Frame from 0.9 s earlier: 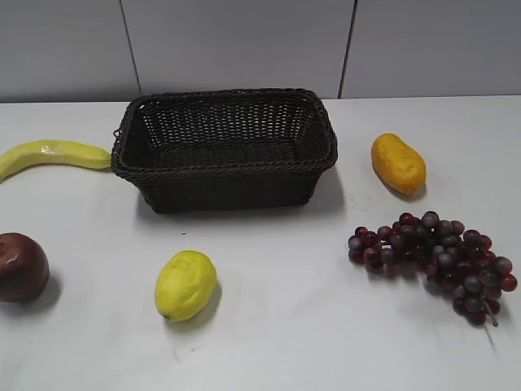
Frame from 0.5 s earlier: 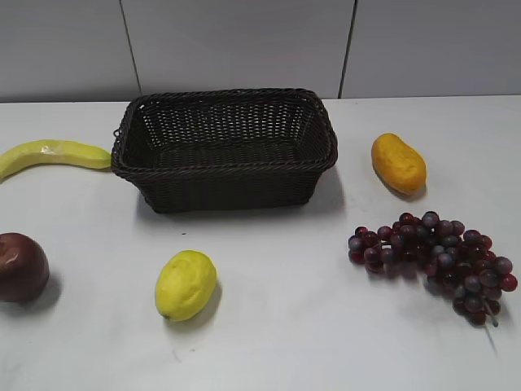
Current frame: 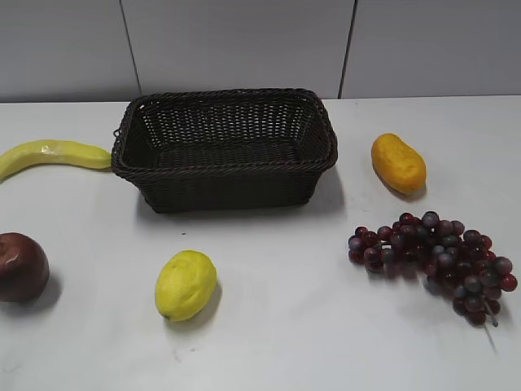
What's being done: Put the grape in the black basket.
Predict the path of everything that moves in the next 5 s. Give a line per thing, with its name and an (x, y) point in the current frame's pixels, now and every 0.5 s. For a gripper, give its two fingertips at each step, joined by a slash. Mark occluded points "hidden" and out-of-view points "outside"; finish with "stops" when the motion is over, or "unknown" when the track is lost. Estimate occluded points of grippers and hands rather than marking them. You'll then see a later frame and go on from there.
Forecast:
bunch of dark red grapes: (440, 259) (440, 259) (440, 259) (441, 259) (431, 256) (422, 253) (424, 228) (442, 106) (433, 57) (332, 52) (254, 60)
robot's right gripper: outside outside (499, 217)/outside (446, 235)/(503, 235) (415, 269)/(465, 270) (418, 259)/(438, 260) (424, 228)/(439, 229) (434, 59)/(445, 61) outside outside outside

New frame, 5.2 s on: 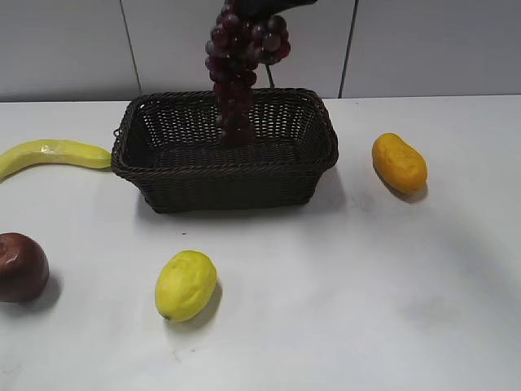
bunch of dark red grapes: (241, 65) (240, 128) (247, 145) stops
robot's right gripper: (217, 13)/(224, 13) (216, 101)/(229, 101) (200, 99)/(235, 99) (261, 30)/(306, 22) (348, 8)/outside (436, 113)/(498, 94) outside outside outside outside outside

